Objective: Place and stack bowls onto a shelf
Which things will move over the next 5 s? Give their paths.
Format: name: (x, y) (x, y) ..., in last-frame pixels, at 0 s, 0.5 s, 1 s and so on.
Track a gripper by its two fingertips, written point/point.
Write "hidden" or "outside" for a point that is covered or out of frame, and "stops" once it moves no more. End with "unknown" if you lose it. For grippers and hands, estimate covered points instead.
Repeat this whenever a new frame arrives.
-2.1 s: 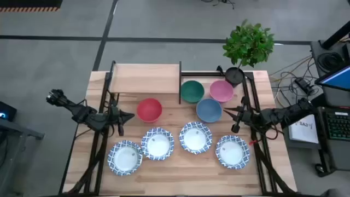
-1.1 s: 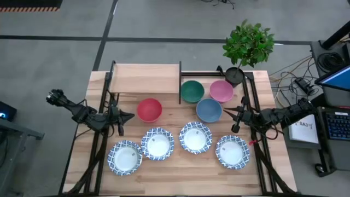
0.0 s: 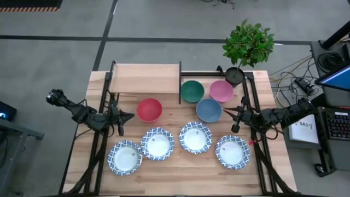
robot's left gripper: (135, 115)/(135, 115) (135, 115)/(135, 115) (134, 110)/(134, 110) (141, 111)/(141, 111) (152, 129)/(152, 129) (138, 132)/(138, 132) (142, 133)/(142, 133) (143, 131)/(148, 136) (146, 134)/(150, 138) (148, 136)/(149, 137) (153, 134)/(153, 134)
robot's right gripper: (222, 111)/(222, 110) (222, 111)/(222, 110) (222, 111)/(222, 110) (219, 120)/(219, 119) (216, 117)/(216, 116) (215, 115)/(215, 114) (213, 118)/(213, 117) stops

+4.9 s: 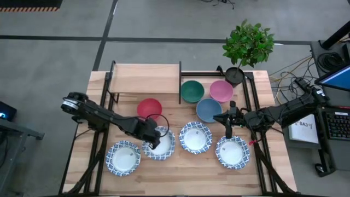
blue and white patterned plate: (159, 143) (157, 121) (142, 74) (135, 69) (131, 67) (136, 74) (137, 76) (136, 77) (134, 77) (130, 76) (129, 76)
robot's left gripper: (151, 135)/(151, 135) (149, 106)/(149, 106) (130, 65)/(130, 65) (119, 61)/(119, 61) (123, 64)/(123, 64) (124, 70)/(125, 70) (128, 69)/(131, 71) (142, 75)/(144, 77) (128, 79)/(129, 80) (120, 77)/(121, 78) (120, 74)/(121, 75)

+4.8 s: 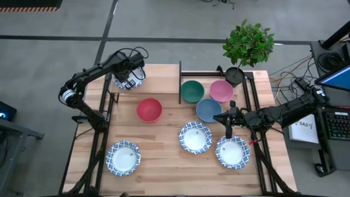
blue bowl: (209, 111) (209, 111) (209, 111) (209, 111) (209, 111) (209, 111) (209, 111) (209, 111) (203, 109) (193, 105) (175, 89)
robot's left gripper: (119, 76)/(120, 77) (128, 72)/(129, 73) (153, 87)/(153, 88) (157, 112)/(156, 114) (152, 108)/(151, 109) (150, 106)/(150, 108) (149, 106)/(149, 108) (149, 106)/(149, 108) (150, 106)/(150, 108) (148, 105)/(147, 107) (146, 104)/(146, 106)
robot's right gripper: (213, 118)/(213, 117) (213, 118)/(213, 117) (210, 119)/(210, 118) (202, 113)/(202, 113) (210, 106)/(210, 105) (202, 109)/(203, 109) (195, 113)/(200, 111) (195, 115)/(199, 112) (197, 114)/(197, 114) (189, 114)/(189, 114) (168, 98)/(168, 98)

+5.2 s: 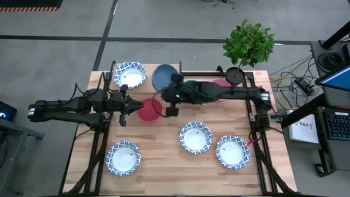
blue bowl: (166, 78) (164, 75) (162, 74) (160, 75) stops
robot's left gripper: (143, 104)/(143, 105) (134, 102)/(134, 104) (131, 102)/(131, 104) (131, 102)/(131, 104) (131, 102)/(131, 104) (138, 105)/(138, 106) (153, 116)/(153, 117) (158, 124)/(158, 125) (157, 125)/(157, 126) (155, 117)/(155, 122) (154, 120)/(155, 123)
robot's right gripper: (162, 94)/(162, 94) (160, 89)/(160, 89) (162, 86)/(162, 86) (161, 88)/(162, 85) (161, 87)/(162, 82) (170, 105)/(170, 100) (181, 137)/(181, 135) (191, 138)/(191, 137) (201, 138)/(200, 137) stops

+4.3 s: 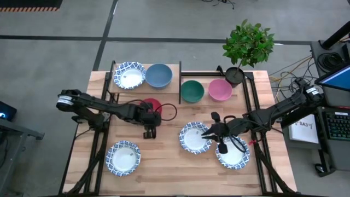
red bowl: (149, 110) (153, 112) (157, 113) (160, 115) (158, 93) (156, 71) (155, 67) (156, 69) (157, 73) stops
robot's left gripper: (155, 119)/(156, 123) (154, 117)/(154, 122) (154, 129)/(154, 130) (157, 128)/(157, 129) (157, 85)/(157, 85) (157, 78)/(157, 78) (158, 80)/(158, 80) (159, 81)/(159, 81) (159, 80)/(159, 82) (159, 78)/(159, 83) (156, 76)/(156, 84)

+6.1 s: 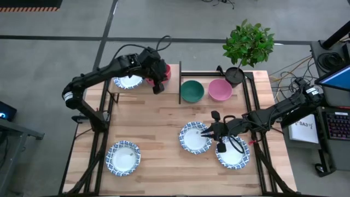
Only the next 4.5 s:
robot's left gripper: (167, 77)/(167, 79) (166, 81)/(167, 82) (155, 80)/(156, 82) (151, 80)/(151, 81) (155, 81)/(156, 82) (154, 96)/(154, 98) (146, 105)/(146, 106) (143, 114)/(143, 115) (147, 115)/(147, 116) (149, 115)/(149, 116)
robot's right gripper: (201, 136)/(201, 134) (201, 136)/(201, 134) (201, 136)/(201, 134) (200, 136)/(199, 134) (199, 136)/(199, 135) (193, 134)/(193, 132) (191, 120)/(192, 119) (195, 113)/(195, 112) (204, 126)/(206, 124) (200, 131)/(204, 125)

